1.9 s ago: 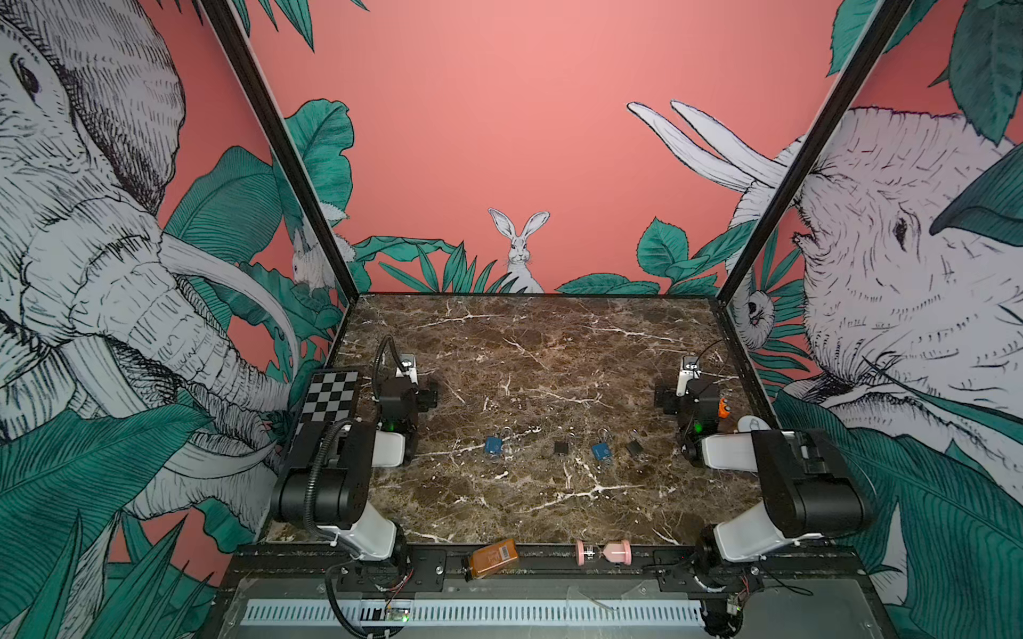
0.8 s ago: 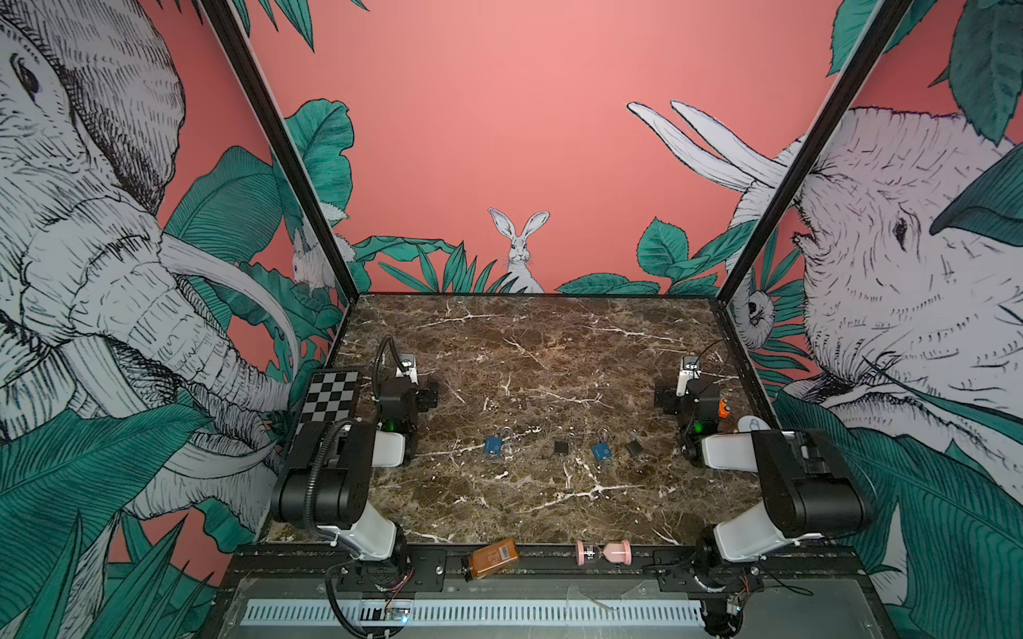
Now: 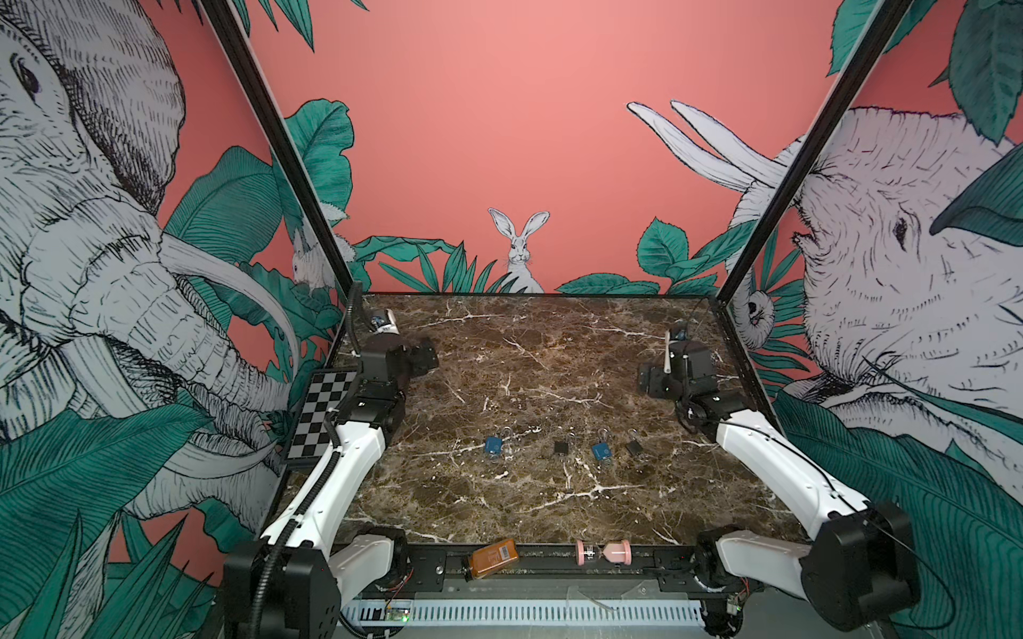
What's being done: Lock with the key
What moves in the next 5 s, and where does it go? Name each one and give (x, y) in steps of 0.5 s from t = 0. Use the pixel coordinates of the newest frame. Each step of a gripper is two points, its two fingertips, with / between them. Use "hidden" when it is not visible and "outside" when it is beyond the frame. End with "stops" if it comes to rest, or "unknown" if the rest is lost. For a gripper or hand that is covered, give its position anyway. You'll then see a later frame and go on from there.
robot's left gripper: (383, 346)/(424, 336) (467, 374)/(501, 375) (496, 379)/(527, 384) (509, 385)/(538, 389) (513, 384)/(541, 388) (515, 385)/(544, 389) (517, 384)/(545, 388) (520, 384)/(547, 389) (520, 387)/(547, 391) (529, 398)/(553, 402) (554, 399)/(571, 399)
robot's right gripper: (643, 365)/(683, 369) (633, 436)/(667, 438) (627, 439)/(656, 442) (623, 447)/(646, 450) (624, 444)/(640, 446) (621, 449)/(638, 452) (624, 443)/(640, 444) (623, 448)/(637, 449) (624, 447)/(635, 447) (618, 433)/(629, 433) (584, 425)/(592, 420)

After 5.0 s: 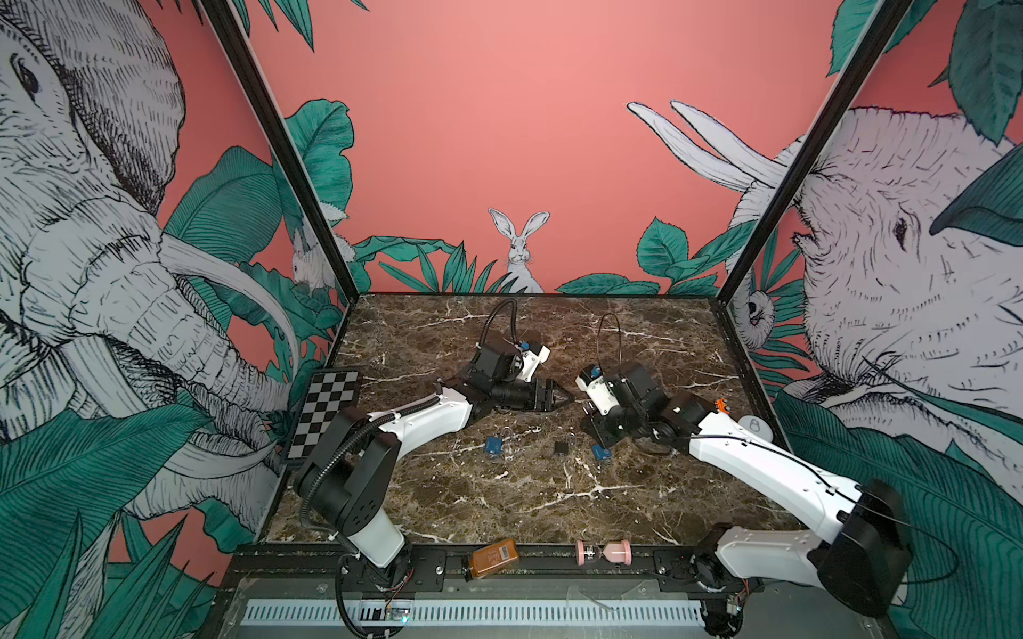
robot's left gripper: (554, 399)/(572, 398) (561, 405)/(574, 405) (567, 404)/(575, 403) (570, 406)/(574, 405) (573, 406)/(574, 406) (569, 406)/(570, 405) (543, 349)/(544, 348) stops
robot's right gripper: (582, 426)/(590, 421) (569, 425)/(578, 419) (565, 433)/(573, 426) (566, 430)/(575, 423) (564, 428)/(574, 420) (566, 416)/(584, 404) (593, 388)/(612, 375) (570, 367)/(580, 355) (560, 367)/(568, 357) (551, 373)/(555, 367) (556, 369)/(557, 367)

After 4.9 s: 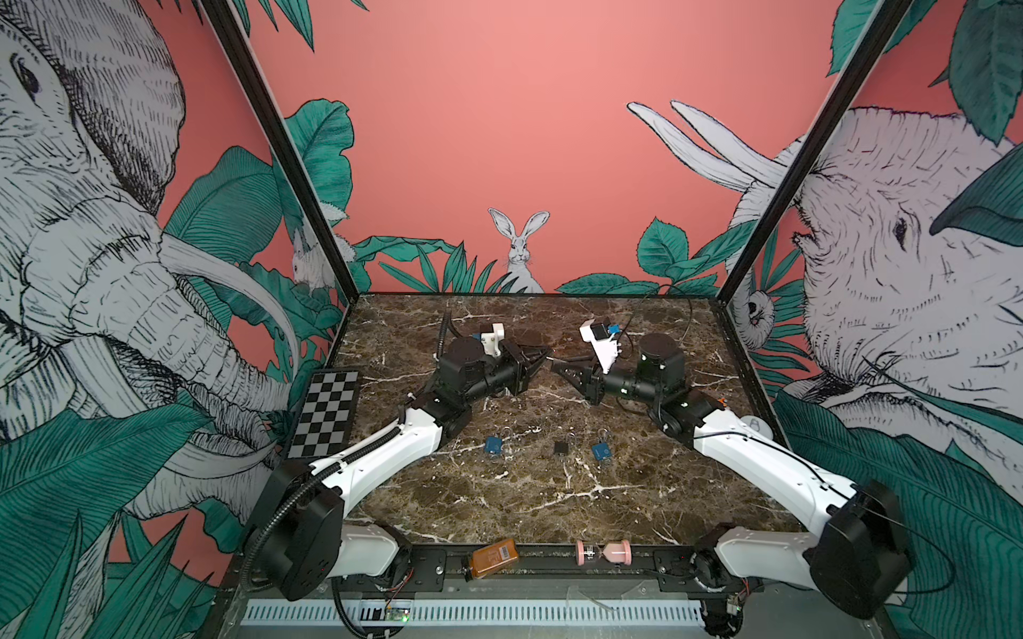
small black padlock: (556, 366) (564, 367) (574, 374) (576, 371) stops
robot's left gripper: (549, 349)/(549, 348) (543, 353)/(552, 335) (545, 332)/(561, 342) (564, 347)/(569, 356) (565, 347)/(571, 356) (570, 351)/(573, 355) (570, 353)/(573, 357) (569, 355)/(571, 357) stops
robot's right gripper: (555, 369)/(557, 365) (562, 366)/(563, 364) (572, 372)/(573, 373) (574, 373)/(575, 375) (579, 370)/(579, 371) (580, 370)/(580, 371) (583, 362)/(584, 363) (583, 364)/(584, 365) (584, 368)/(584, 368) stops

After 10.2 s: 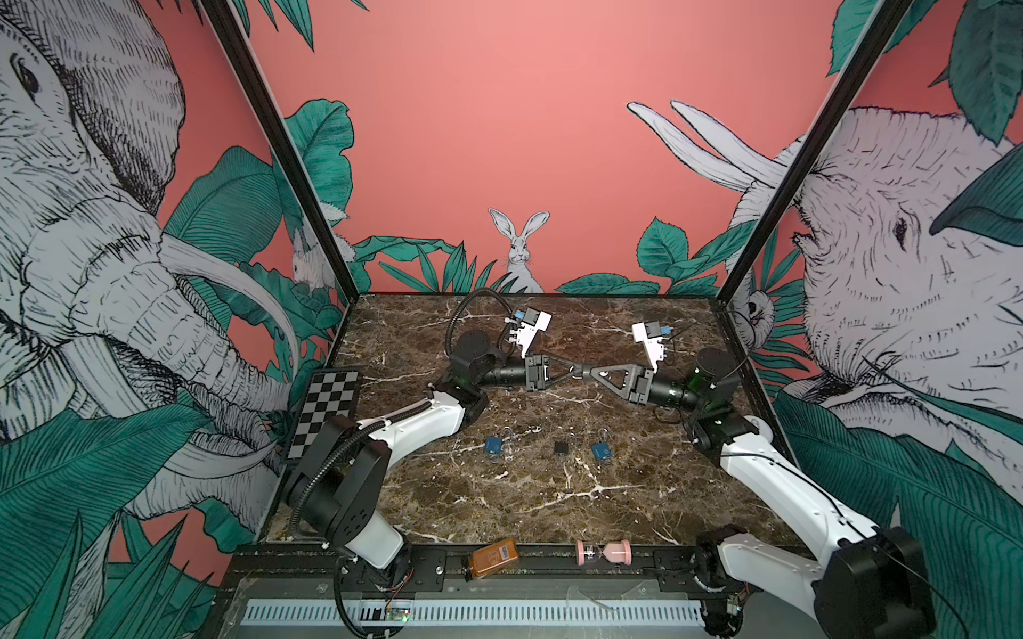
robot's right gripper: (592, 374)/(592, 374) (592, 372)/(592, 372) (592, 372)/(592, 372) (593, 371)/(593, 371) (595, 372)/(596, 371) (600, 375)/(601, 375) (598, 374)/(598, 374) (600, 372)/(600, 372) (603, 373)/(603, 373) (607, 377)/(607, 377) (627, 375)/(627, 375)

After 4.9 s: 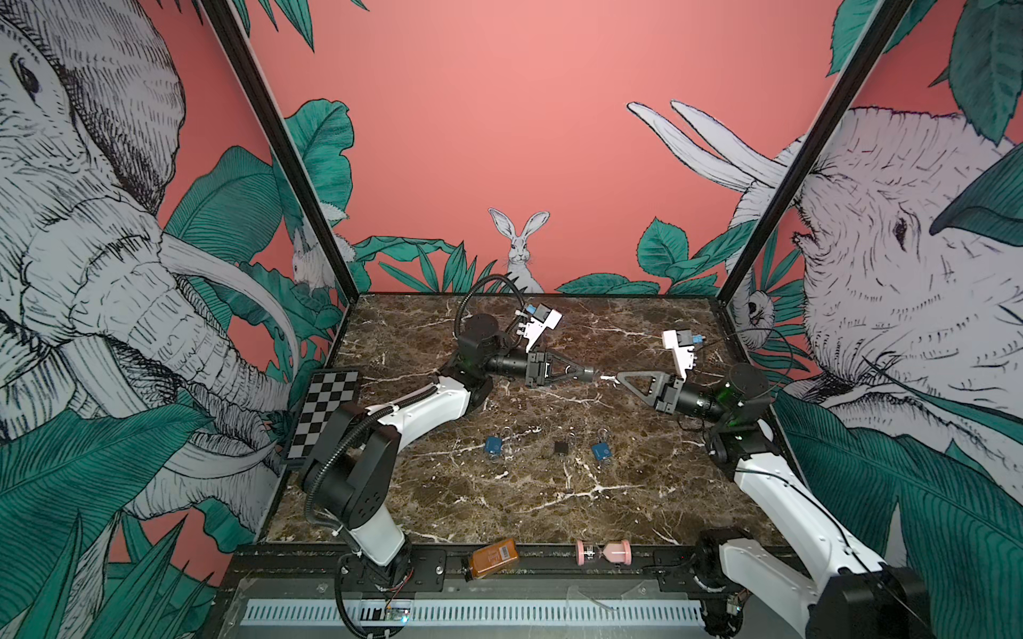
small black padlock: (585, 372) (611, 381) (620, 415) (635, 435) (635, 435) (635, 435) (635, 435) hidden hidden hidden hidden
robot's left gripper: (581, 369)/(581, 370) (619, 383)/(620, 384) (623, 421)/(624, 423) (634, 430)/(635, 431) (636, 428)/(641, 432) (623, 382)/(640, 391) (572, 335)/(602, 349) (537, 401)/(567, 413) (548, 397)/(576, 406) (544, 400)/(571, 408) (542, 402)/(569, 411)
robot's right gripper: (618, 377)/(618, 377) (647, 403)/(647, 403) (652, 429)/(652, 429) (651, 426)/(651, 426) (646, 424)/(650, 428) (655, 401)/(665, 409) (632, 406)/(645, 408) (606, 442)/(626, 438) (601, 453)/(621, 448) (592, 451)/(611, 445) (591, 453)/(609, 448)

